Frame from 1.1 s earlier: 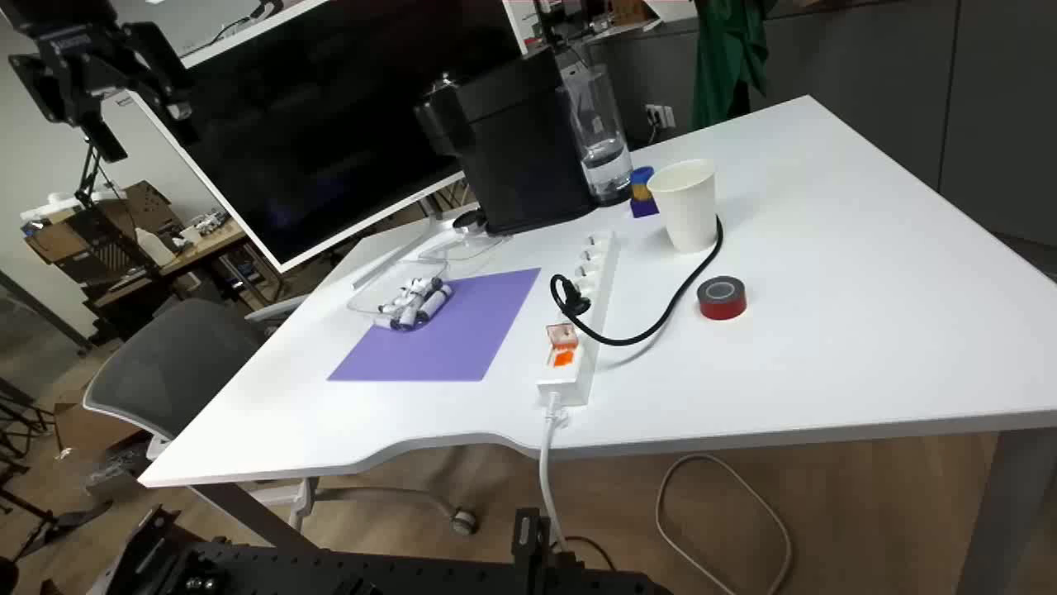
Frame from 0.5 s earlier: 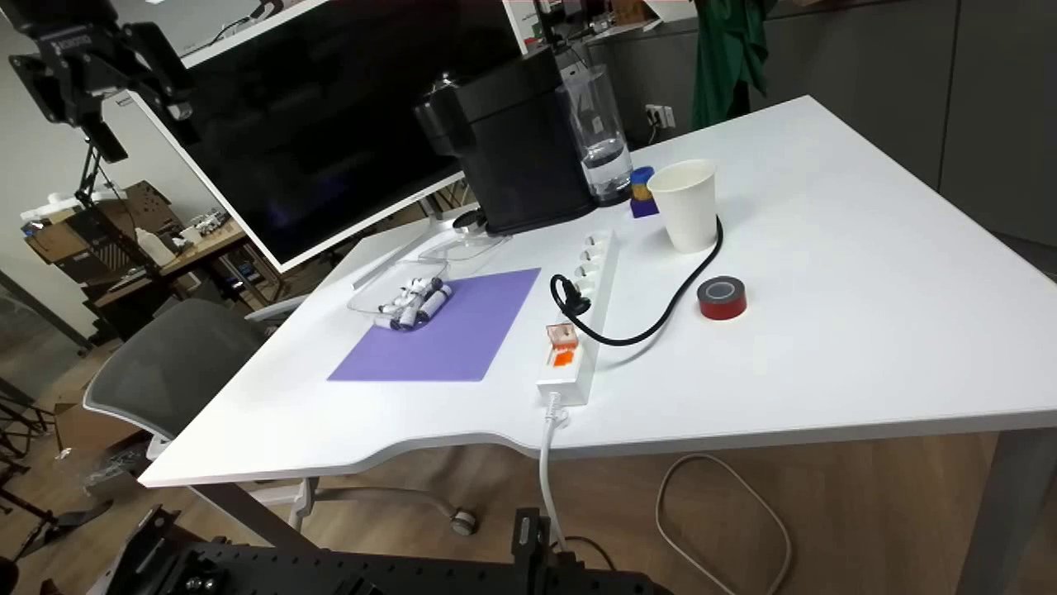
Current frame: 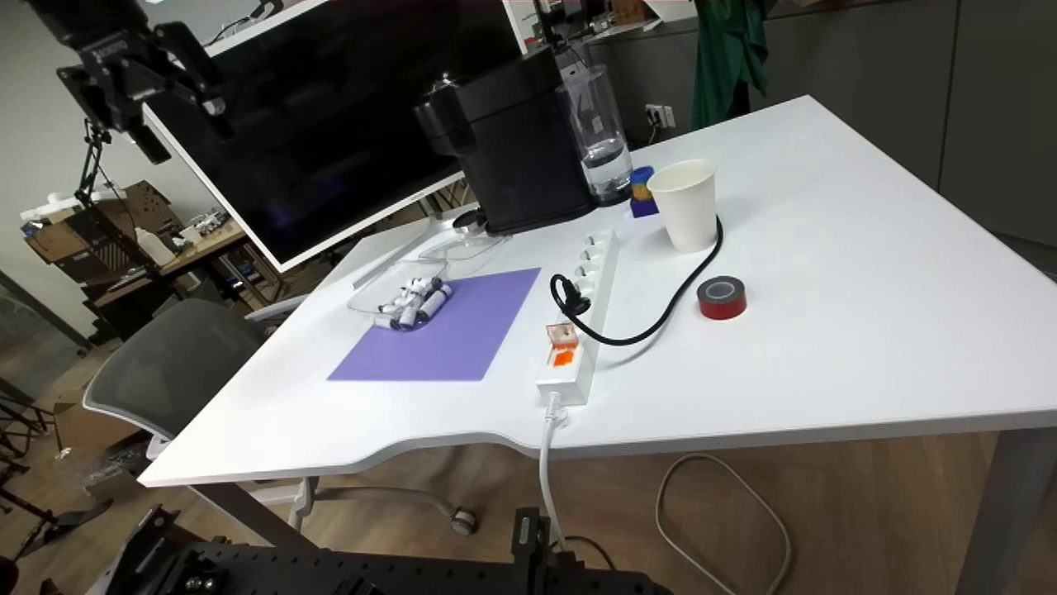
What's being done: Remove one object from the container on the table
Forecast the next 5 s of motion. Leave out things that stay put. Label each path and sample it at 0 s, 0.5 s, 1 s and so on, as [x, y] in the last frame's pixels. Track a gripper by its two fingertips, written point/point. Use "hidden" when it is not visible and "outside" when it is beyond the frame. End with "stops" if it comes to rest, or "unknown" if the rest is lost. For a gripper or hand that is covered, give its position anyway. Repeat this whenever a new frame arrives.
small white bottle with dark cap: [410, 311] [410, 311] [410, 311] [410, 311] [410, 311] [410, 311] [409, 310] [405, 306] [395, 271] [416, 277] [445, 309]
gripper: [230, 137]/[170, 159] [350, 183]/[308, 211] [386, 234]/[347, 254] [393, 243]/[354, 264] [412, 263]/[374, 284] [425, 276]/[388, 295] [418, 292]/[393, 303] [414, 292]/[403, 296] [402, 254]/[391, 258] [431, 256]/[419, 259] [458, 297]/[445, 300]

